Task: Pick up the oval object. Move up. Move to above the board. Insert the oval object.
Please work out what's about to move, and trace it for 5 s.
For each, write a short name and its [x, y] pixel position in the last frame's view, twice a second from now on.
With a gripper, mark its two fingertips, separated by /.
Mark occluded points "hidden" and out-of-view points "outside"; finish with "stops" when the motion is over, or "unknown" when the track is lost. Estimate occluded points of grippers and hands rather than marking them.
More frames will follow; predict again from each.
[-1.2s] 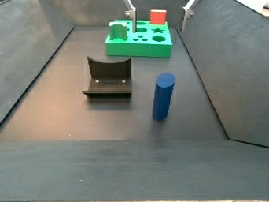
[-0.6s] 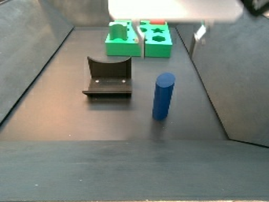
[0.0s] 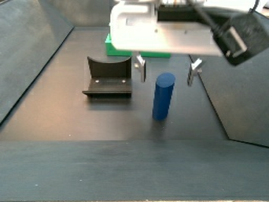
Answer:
blue oval peg: [163, 97] [163, 97] [164, 97] [164, 97] [163, 95] [154, 69] [146, 43] [138, 19] [135, 0] hidden hidden
gripper: [146, 80]/[185, 84] [146, 88]/[184, 91] [156, 92]/[173, 93] [156, 91]/[172, 93] [155, 89]/[172, 90] [154, 69]/[173, 71] [140, 43]/[161, 45] [125, 4]/[150, 6] outside outside outside

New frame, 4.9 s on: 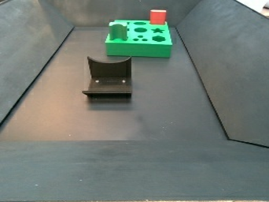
blue oval peg: hidden hidden hidden hidden hidden hidden hidden [148, 0] [139, 0] [139, 6] [139, 12]
gripper: outside outside outside outside outside outside outside outside outside [137, 3]/[139, 6] [138, 4]/[139, 7]

